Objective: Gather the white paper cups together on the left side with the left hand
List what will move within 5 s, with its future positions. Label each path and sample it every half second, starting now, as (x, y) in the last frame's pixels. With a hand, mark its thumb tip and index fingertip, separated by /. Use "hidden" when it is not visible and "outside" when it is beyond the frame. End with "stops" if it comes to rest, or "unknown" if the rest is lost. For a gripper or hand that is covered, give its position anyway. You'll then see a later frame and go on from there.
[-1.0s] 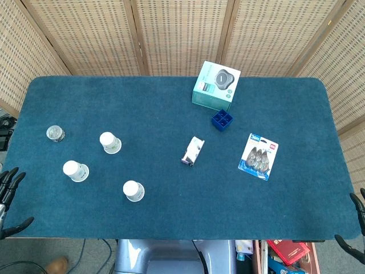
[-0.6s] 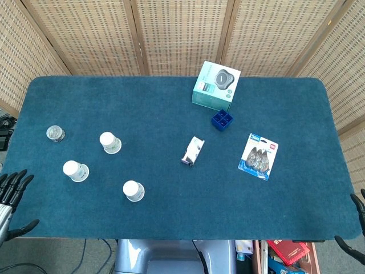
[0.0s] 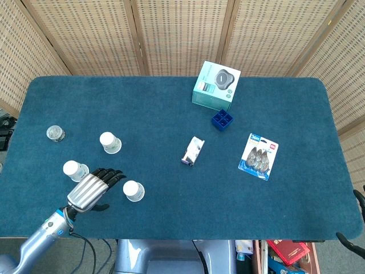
white paper cup: (133, 191) (133, 191) (133, 191) (124, 184) (101, 174) (93, 172) stops
white paper cup: (111, 143) (111, 143) (111, 143) (111, 143) (111, 143) (111, 143) (111, 143) (111, 143) (111, 143) (111, 143) (102, 139)
left robot hand: (109, 205)/(126, 176) (124, 199)/(137, 178) (130, 198)/(139, 182) (119, 192)/(126, 174) (97, 181)/(100, 163) (90, 179)/(93, 158) (93, 180)/(100, 143) (94, 159)/(97, 119) (109, 151)/(113, 120) (111, 149)/(111, 131) (102, 146)/(101, 128)
right robot hand: (337, 233)/(354, 191) (339, 232)/(357, 190) (340, 232)/(360, 189) (340, 232)/(360, 189) (338, 233)/(357, 190) (337, 233)/(355, 189) (338, 232)/(356, 189) (338, 231)/(356, 187) (340, 226)/(360, 183) stops

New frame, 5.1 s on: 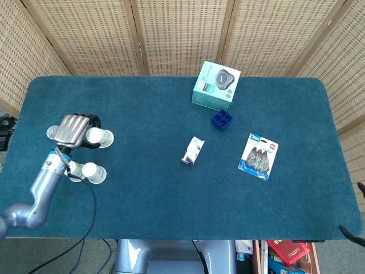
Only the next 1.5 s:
white paper cup: (100, 138) (67, 163) (75, 167) (74, 167)
left robot hand: (100, 145)/(99, 127) (66, 172)/(66, 154) (74, 175)/(74, 158) (74, 175)/(75, 157)

